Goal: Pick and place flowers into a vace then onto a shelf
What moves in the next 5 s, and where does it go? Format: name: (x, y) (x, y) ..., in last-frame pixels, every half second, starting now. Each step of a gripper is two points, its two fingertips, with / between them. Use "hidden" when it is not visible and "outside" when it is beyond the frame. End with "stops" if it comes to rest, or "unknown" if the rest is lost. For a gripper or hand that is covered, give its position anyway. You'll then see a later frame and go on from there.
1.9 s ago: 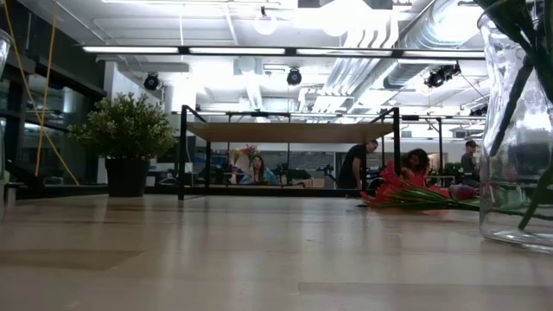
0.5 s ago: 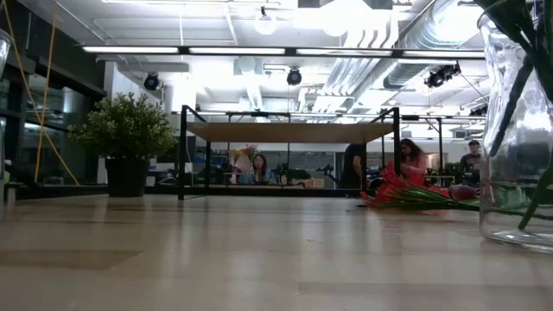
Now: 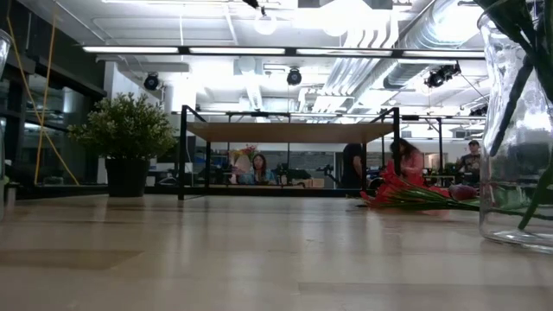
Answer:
black robot gripper: (257, 8)/(270, 0) (281, 43)/(293, 22) (287, 69)/(291, 48) (288, 89)/(286, 72) (299, 102)/(295, 90) (321, 106)/(316, 100) (353, 107)/(353, 103) (371, 120)/(375, 117) (362, 135)/(367, 131) (334, 154)/(338, 150) (319, 162)/(324, 158)

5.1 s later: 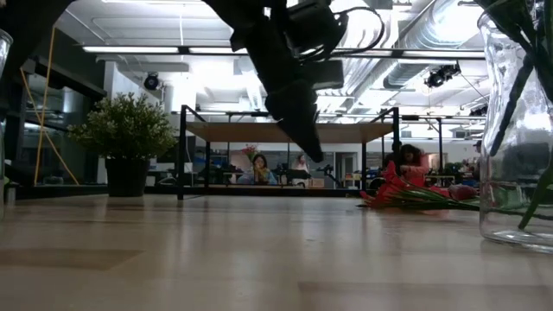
black robot gripper: (317, 162)/(321, 159) (264, 166)/(273, 164) (253, 144)/(269, 137) (243, 123)/(265, 109) (244, 90)/(274, 66) (239, 48)/(282, 18) outside outside outside outside outside

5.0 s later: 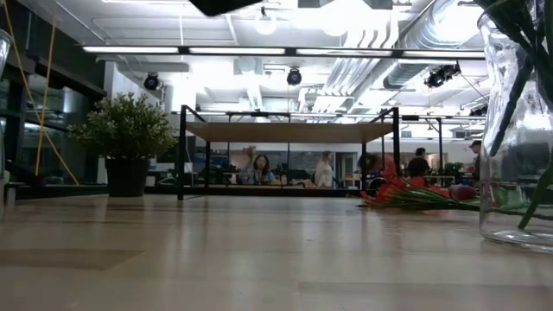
black robot gripper: outside outside outside (400, 11)/(406, 0) (321, 75)/(327, 67) (258, 54)/(265, 48) (244, 33)/(250, 27) (237, 24)/(243, 19) (234, 24)/(240, 18) (228, 19)/(234, 14) (226, 10)/(232, 4)

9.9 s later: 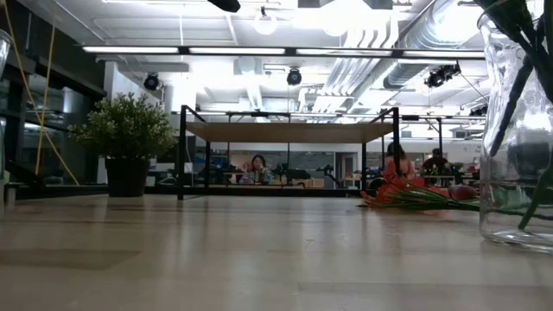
black robot gripper: (233, 11)/(239, 6) (234, 11)/(240, 6) (235, 10)/(241, 5) (234, 9)/(240, 4) (237, 4)/(243, 1) (239, 1)/(245, 0) (239, 1)/(245, 0) outside outside outside outside

